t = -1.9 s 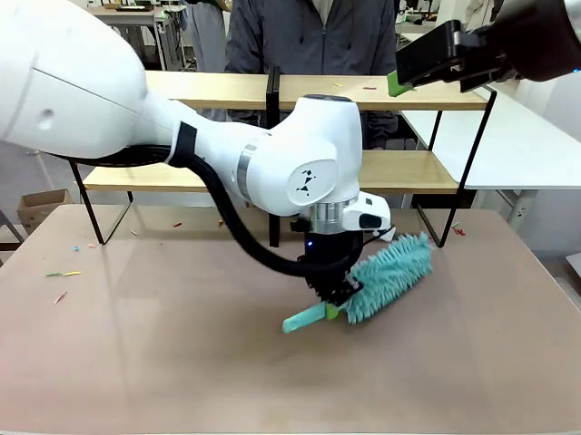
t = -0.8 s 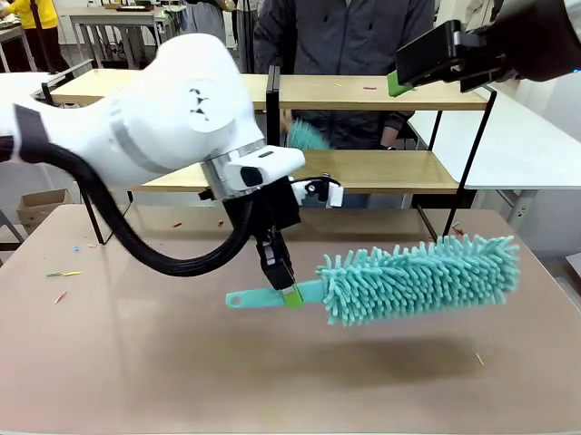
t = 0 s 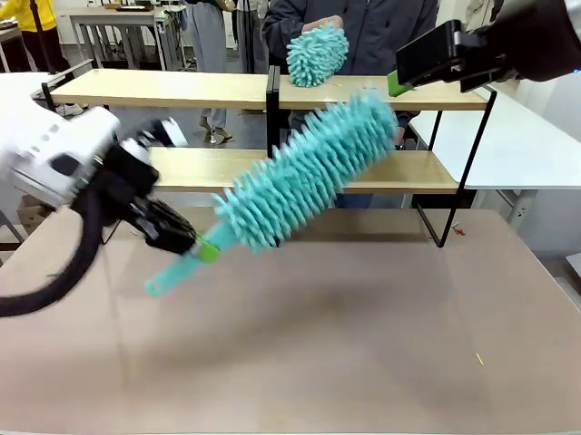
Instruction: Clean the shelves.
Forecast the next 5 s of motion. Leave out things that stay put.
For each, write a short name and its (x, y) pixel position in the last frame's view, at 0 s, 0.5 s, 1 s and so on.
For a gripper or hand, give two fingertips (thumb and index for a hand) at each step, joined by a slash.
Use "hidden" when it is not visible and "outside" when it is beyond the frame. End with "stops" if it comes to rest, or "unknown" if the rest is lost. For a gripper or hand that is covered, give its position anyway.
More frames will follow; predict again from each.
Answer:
teal microfiber duster: (284, 187) (220, 128) (224, 217) (236, 227) (198, 245) (77, 179) hidden hidden hidden (45, 245) (62, 306)
teal microfiber duster: (318, 53) (371, 58) (417, 64) (428, 66) (443, 68) (468, 69) (462, 61) (419, 48) (349, 97) (260, 188) hidden
small yellow scrap: (337, 84) hidden hidden hidden hidden hidden (448, 252) stops
small magenta scrap: (369, 88) hidden hidden hidden hidden hidden (376, 255) (369, 255) stops
hand on the left: (330, 24)/(339, 31) (360, 40)/(367, 44) (394, 49)/(400, 52) (404, 48)/(410, 52) (410, 45)/(418, 49) (421, 36)/(429, 37) (407, 32)/(415, 33) (364, 44)/(369, 51) (313, 91)/(314, 99) (256, 161)/(251, 168) (259, 201)/(253, 207)
robot's left gripper: (217, 261)/(216, 257) (154, 200)/(154, 198) (135, 271)/(137, 265) (147, 268)/(148, 263) (102, 267)/(105, 262) outside outside outside outside outside outside

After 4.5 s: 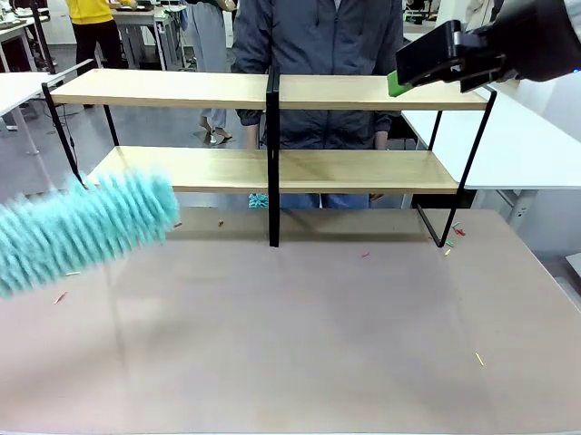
teal microfiber duster: (45, 245) (62, 306) (116, 285) (159, 288) (176, 278) (187, 262) (200, 243) (192, 240) (180, 238) (152, 236) (125, 233)
teal microfiber duster: (260, 188) hidden hidden (263, 188) (273, 188) (286, 188) (289, 188) (285, 188) (278, 188) stops
hand on the left: (256, 161)/(251, 168) (259, 201)/(253, 207) (254, 200)/(249, 207) (259, 178)/(255, 186) (270, 163)/(265, 171) (286, 159)/(282, 167) (293, 157)/(289, 165) (288, 157)/(283, 165) (276, 158)/(271, 166) stops
robot's left gripper: outside outside (31, 307)/(29, 304) (113, 316)/(110, 313) (129, 306)/(125, 304) (150, 294)/(145, 293) (176, 274)/(171, 274) (172, 268)/(167, 268) (160, 267)/(154, 268) (111, 277)/(105, 278) (81, 261)/(74, 263)

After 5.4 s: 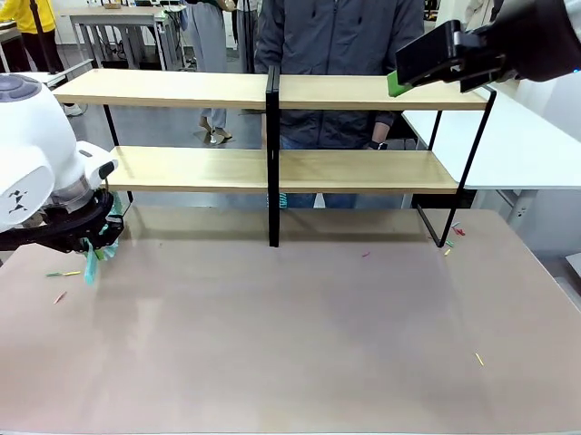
teal microfiber duster: (103, 231) (104, 231) (141, 247) (88, 267) (35, 184) (4, 41) hidden hidden (27, 32) (95, 236) (151, 304)
robot's left gripper: (98, 255)/(91, 256) (102, 253)/(95, 254) (114, 273)/(108, 272) (7, 296)/(8, 292) outside outside outside outside outside outside (31, 335)/(36, 332)
robot's right gripper: (458, 86)/(394, 86) (458, 86)/(394, 86) (458, 86)/(394, 86) (459, 86)/(394, 86) (459, 86)/(394, 86) (458, 86)/(394, 86) (458, 86)/(394, 86) (458, 86)/(394, 86) (458, 91)/(395, 91) (514, 165)/(499, 125) (553, 231)/(550, 185)

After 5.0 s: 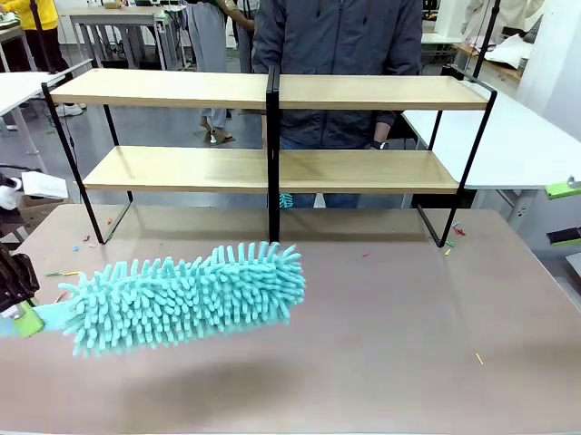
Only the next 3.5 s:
teal microfiber duster: (151, 304) (185, 254) (190, 275) (193, 292) stops
robot's left gripper: (31, 335)/(36, 332) (101, 285)/(103, 281) (129, 288)/(131, 284) (108, 297)/(118, 271) (54, 259)/(80, 239) outside/(32, 195) outside outside
robot's right gripper: (553, 231)/(550, 185) (495, 271)/(482, 227) (481, 280)/(467, 236) (483, 277)/(470, 232) (514, 239)/(517, 183) (549, 189)/(569, 123) (548, 193)/(566, 130) (547, 193)/(566, 130)

